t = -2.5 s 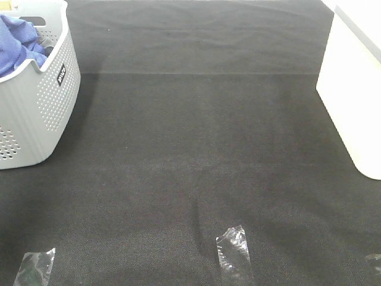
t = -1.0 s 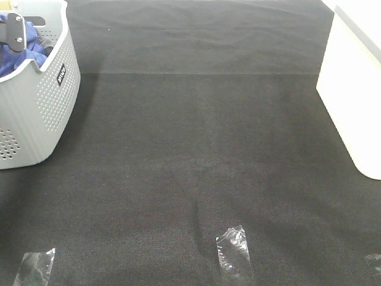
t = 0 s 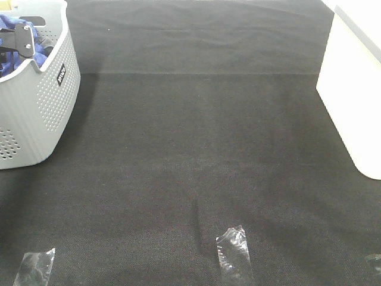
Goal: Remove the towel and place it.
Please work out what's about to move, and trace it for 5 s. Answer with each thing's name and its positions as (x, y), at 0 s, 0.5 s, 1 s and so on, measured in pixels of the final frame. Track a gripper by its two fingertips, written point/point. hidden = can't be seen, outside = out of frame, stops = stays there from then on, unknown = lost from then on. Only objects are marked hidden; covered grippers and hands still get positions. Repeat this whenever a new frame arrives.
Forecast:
blue towel: (17, 46) (17, 46) (17, 46) (17, 44) (18, 38) (39, 40) (66, 44) (94, 46) (108, 46) (123, 47) (141, 50)
right gripper: outside outside outside outside outside outside outside (300, 99)/(306, 91) (235, 60)/(244, 48) (207, 40)/(219, 25) (199, 55)/(213, 39)

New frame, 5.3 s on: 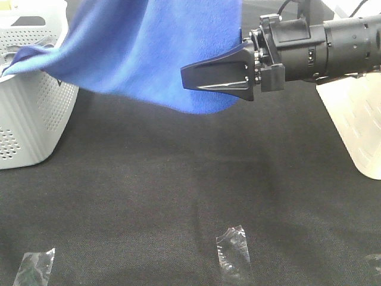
blue towel: (154, 53) (154, 57) (156, 55) (157, 57) (144, 42) (237, 56) (214, 57) (191, 52) (180, 47) (177, 43) (183, 44)
right gripper: (182, 78)/(199, 64) (187, 95)/(201, 71) (194, 87)/(197, 82) (202, 83)/(204, 79) outside outside outside outside outside outside outside

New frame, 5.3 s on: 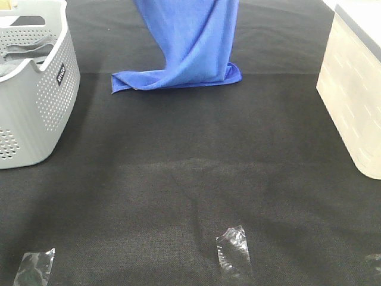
blue towel: (187, 45) (184, 42) (176, 46) (169, 61) (180, 102) (185, 156) (187, 174) (189, 192) (190, 206) stops
right gripper: outside outside outside outside (324, 77)/(331, 85) (341, 138)/(348, 150) outside outside outside outside outside

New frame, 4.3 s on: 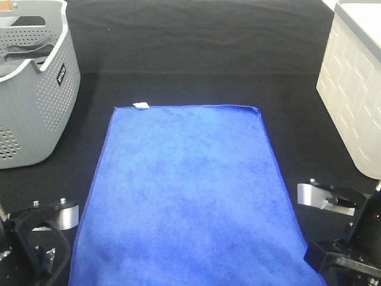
left gripper: outside outside outside outside outside (75, 162)/(124, 172) (86, 79)/(127, 85) (104, 85)/(140, 90) (107, 95)/(139, 99) (93, 108)/(125, 111) (96, 120)/(127, 122)
right gripper: outside outside outside outside outside (289, 114)/(329, 109) (285, 66)/(320, 66) (269, 73)/(302, 72) (259, 87)/(290, 86) (254, 111)/(284, 111) (253, 122)/(282, 122)

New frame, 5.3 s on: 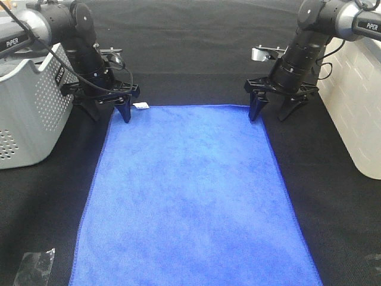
blue towel: (190, 206) (190, 206) (190, 206) (191, 206) (191, 206) (192, 204) (195, 193) (196, 184) (196, 175) (196, 181) (195, 187)
left gripper: (96, 120)/(127, 122) (99, 120)/(130, 120) (108, 121)/(140, 120) (119, 119)/(150, 120) (129, 120)/(145, 121) (138, 116)/(142, 116) (144, 87)/(148, 87) (146, 65)/(149, 66) (145, 49)/(148, 49) (144, 67)/(147, 67) (145, 78)/(148, 78)
right gripper: (252, 120)/(281, 120) (246, 117)/(275, 118) (230, 114)/(260, 114) (226, 115)/(254, 114) (234, 116)/(248, 115) (240, 111)/(243, 109) (239, 78)/(243, 76) (240, 55)/(244, 54) (242, 40)/(245, 40) (239, 58)/(243, 58) (239, 74)/(242, 74)

